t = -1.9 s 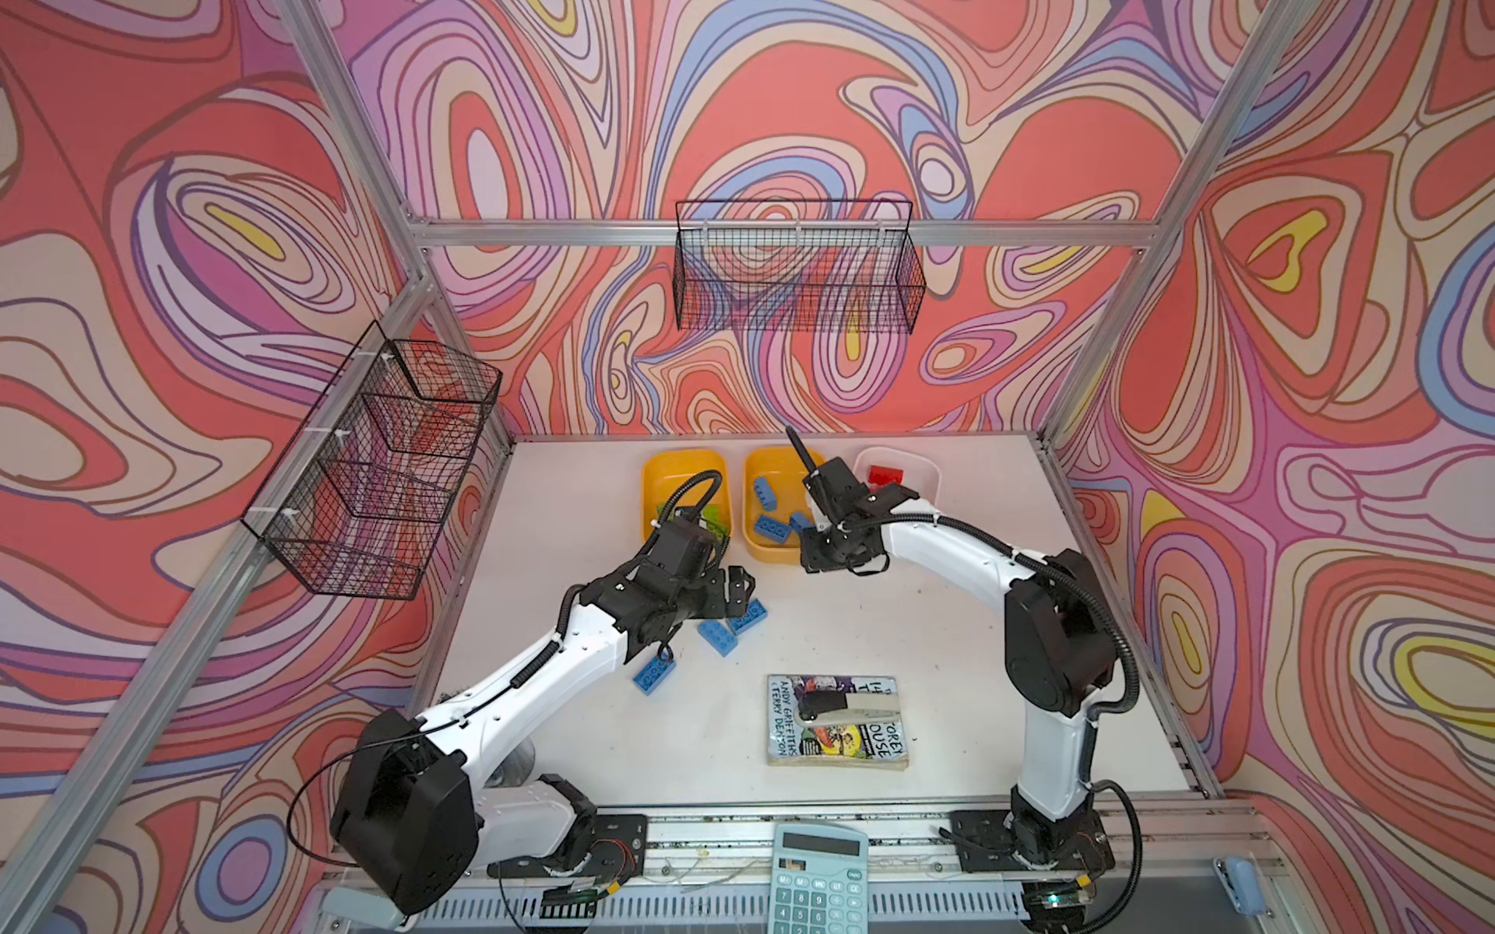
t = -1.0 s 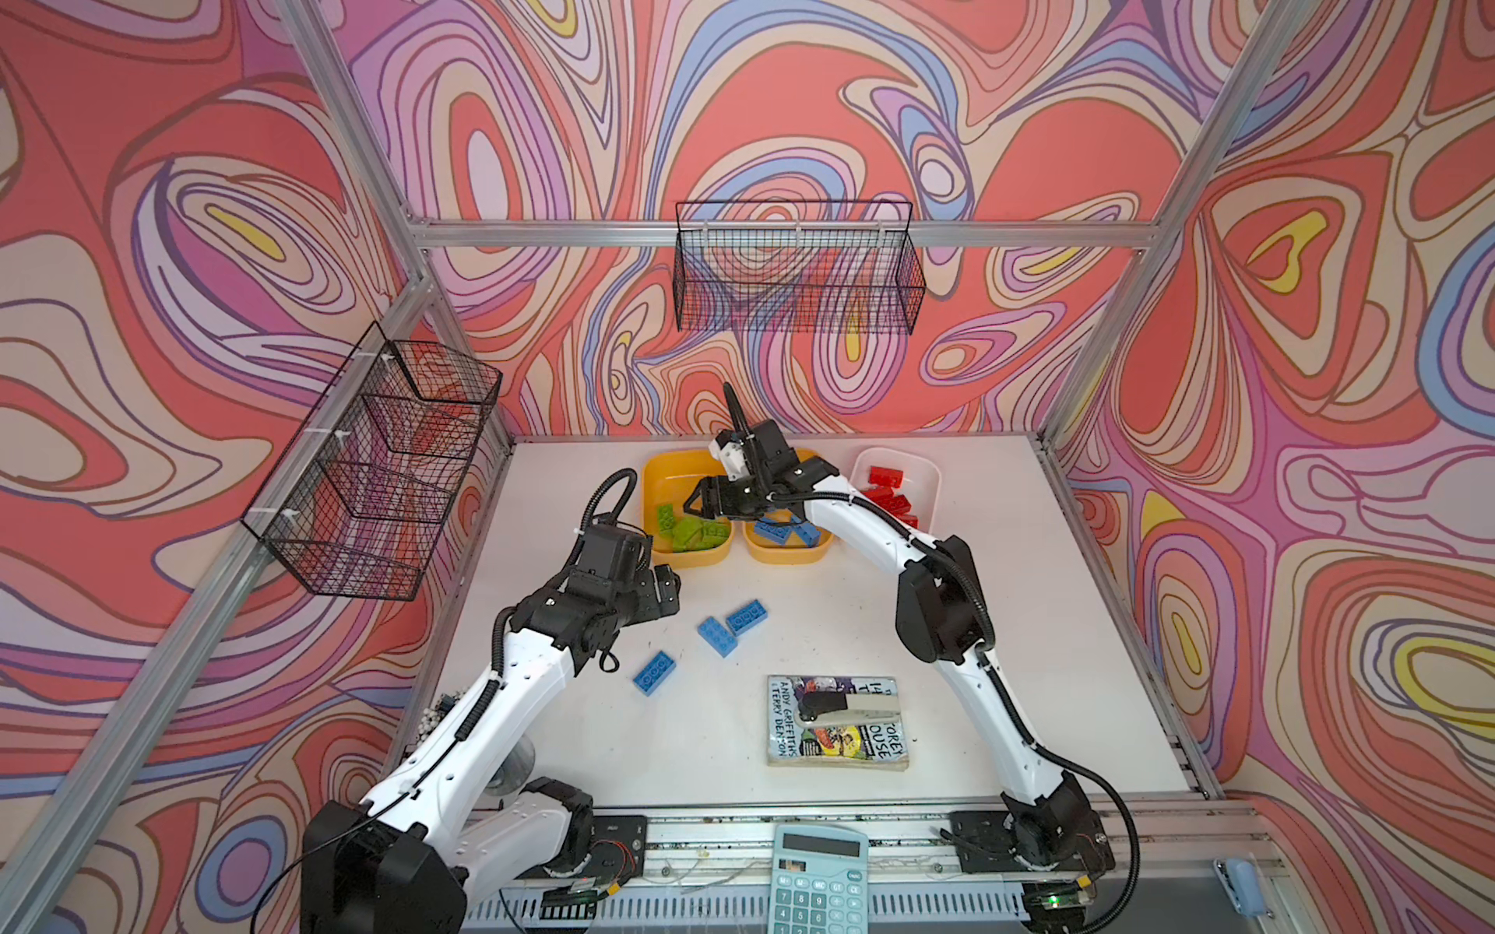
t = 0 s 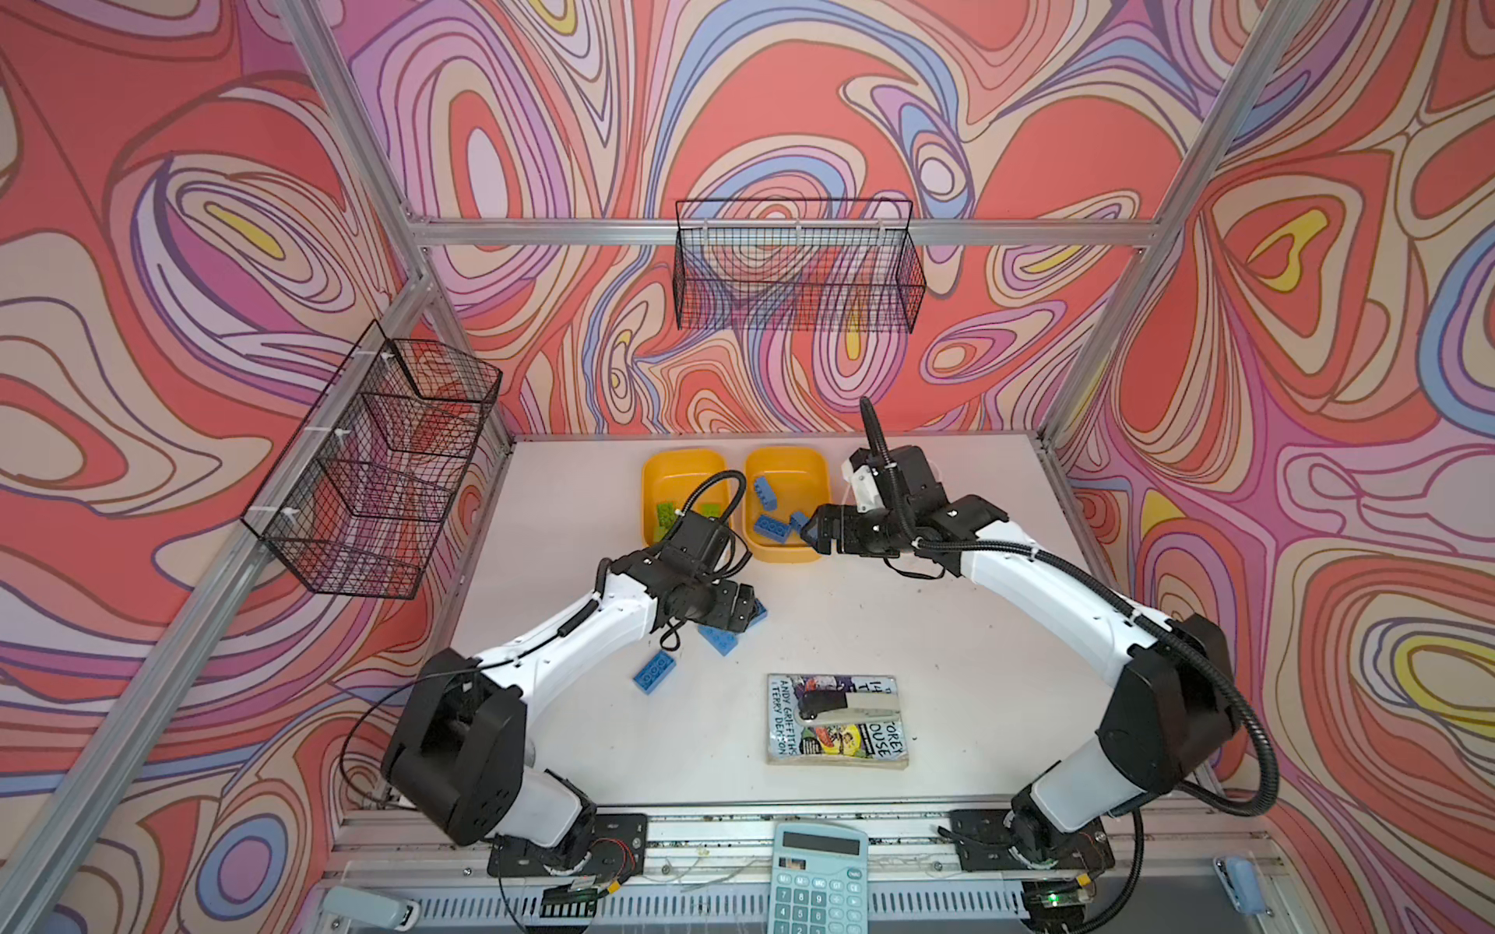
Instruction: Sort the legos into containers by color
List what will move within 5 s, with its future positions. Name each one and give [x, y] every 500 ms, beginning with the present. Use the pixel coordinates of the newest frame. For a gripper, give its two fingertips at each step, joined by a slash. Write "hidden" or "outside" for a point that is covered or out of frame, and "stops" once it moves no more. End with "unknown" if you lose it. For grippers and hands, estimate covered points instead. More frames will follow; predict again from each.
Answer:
blue lego brick: [745, 616] hidden hidden hidden hidden hidden hidden [769, 509] stops
robot's left gripper: [693, 597]/[745, 610] [719, 600]/[761, 620] [727, 606]/[755, 623] [737, 613]/[746, 619] [738, 601]/[746, 605] [763, 493]/[772, 496] [746, 480]/[790, 487] [690, 562]/[732, 553] [682, 639]/[720, 619] [695, 648]/[724, 631] [707, 643]/[719, 637]
robot's right gripper: [802, 534]/[848, 538] [845, 539]/[894, 546] [863, 541]/[915, 549] [863, 530]/[914, 539] [866, 522]/[917, 532] [871, 518]/[923, 528] [884, 512]/[937, 523] [876, 511]/[928, 520] [874, 537]/[925, 542] [891, 547]/[943, 551] [887, 554]/[940, 557]

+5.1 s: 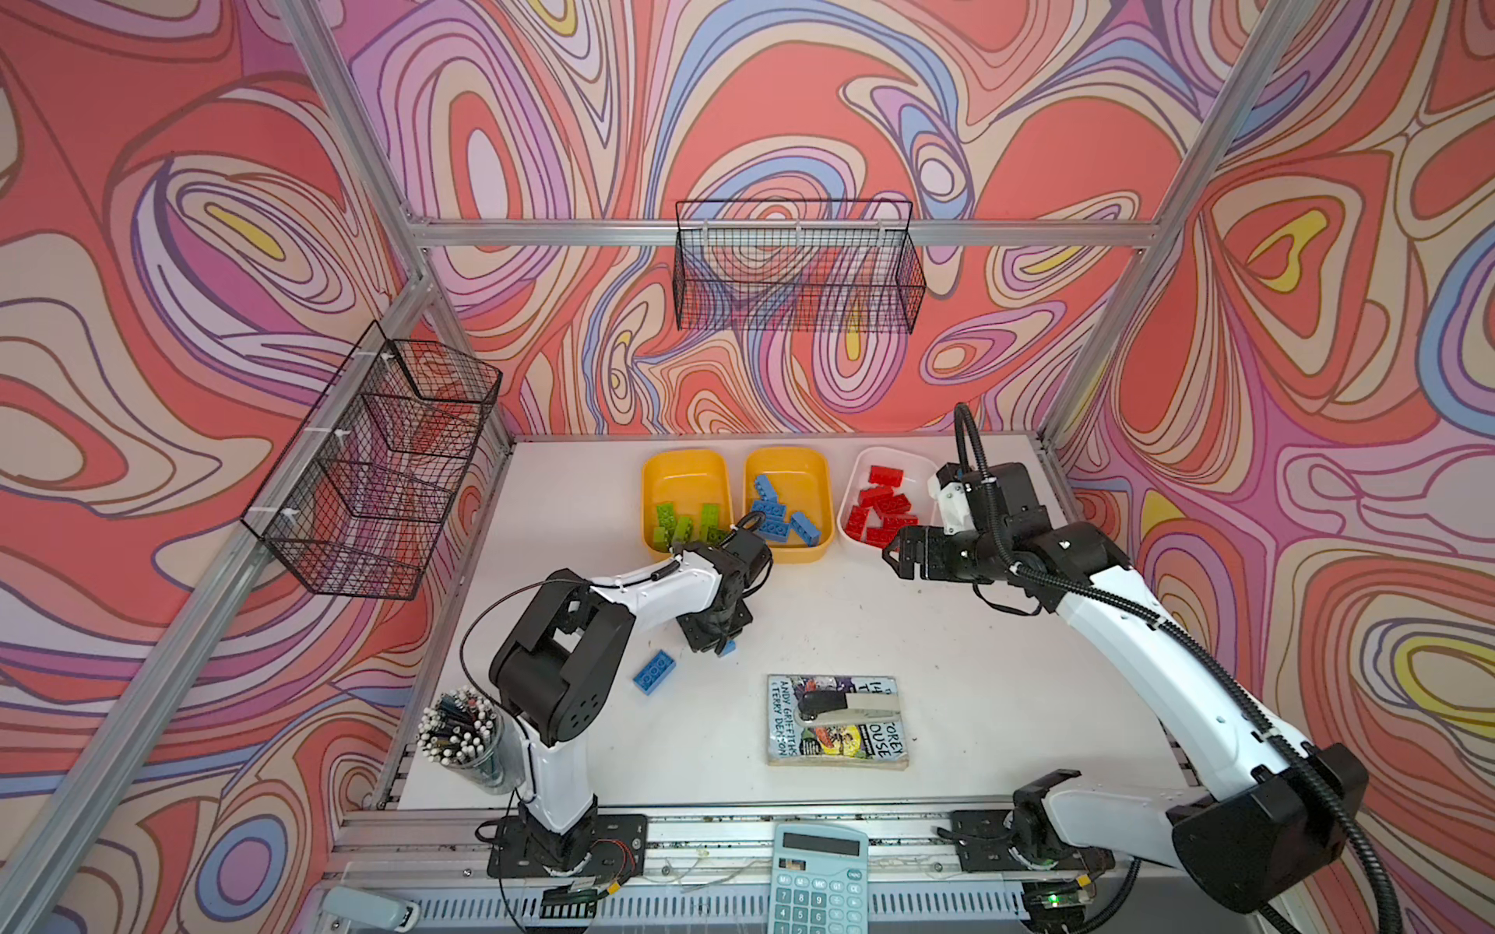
blue lego brick: [717, 635] [752, 570] [793, 518] [813, 518] stops
blue lego brick: [654, 672] [654, 672] [654, 672] [654, 672] [654, 672] [656, 676] [660, 679] [682, 640] [747, 514] [796, 509] [797, 509]
robot's left gripper: [710, 641]/[720, 635] [746, 553]/[757, 550] [757, 501]/[782, 492] [700, 546]/[729, 538] [631, 663]/[673, 657] [651, 674]/[690, 667] [651, 697]/[677, 689] [673, 644]/[682, 642] [743, 516]/[751, 514] [760, 485]/[803, 469] [686, 521]/[742, 514]
robot's right gripper: [885, 553]/[937, 557] [878, 536]/[930, 540] [878, 507]/[930, 512] [862, 507]/[911, 514] [841, 504]/[886, 513] [845, 503]/[891, 514] [839, 510]/[886, 521] [842, 515]/[889, 524] [853, 510]/[903, 518] [864, 489]/[916, 498] [861, 493]/[912, 499]

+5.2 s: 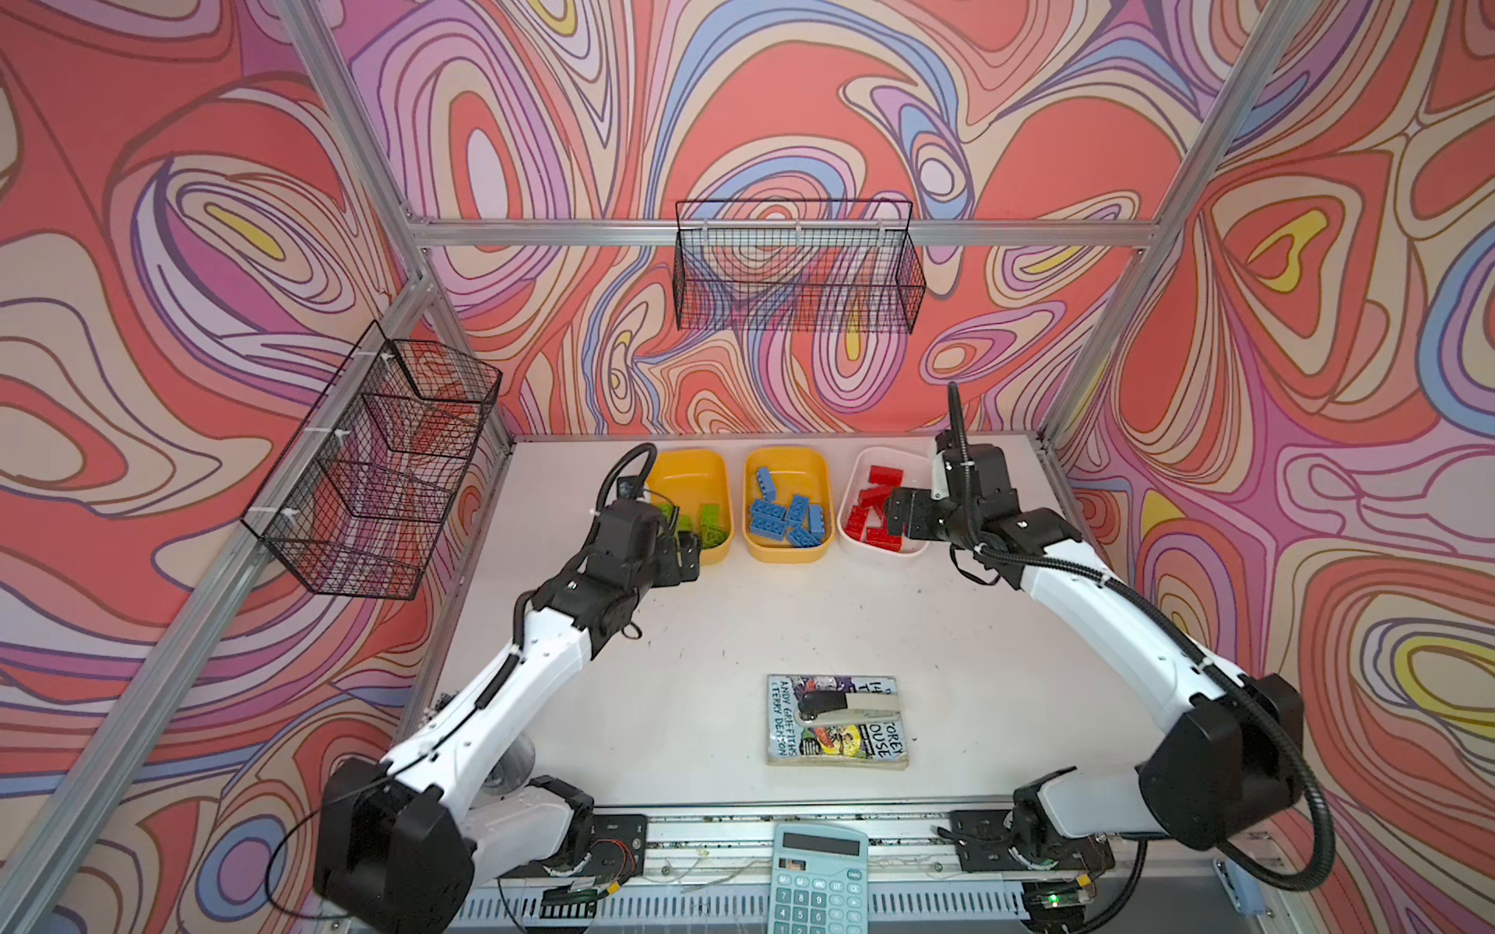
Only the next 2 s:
robot's left gripper: [628, 547]/[689, 542] [534, 597]/[597, 581] [539, 596]/[598, 580] [567, 578]/[623, 573] [570, 571]/[626, 567]
robot's right gripper: [887, 504]/[941, 508] [952, 533]/[1012, 542] [973, 544]/[1027, 560] [954, 540]/[1005, 550] [944, 540]/[995, 545]

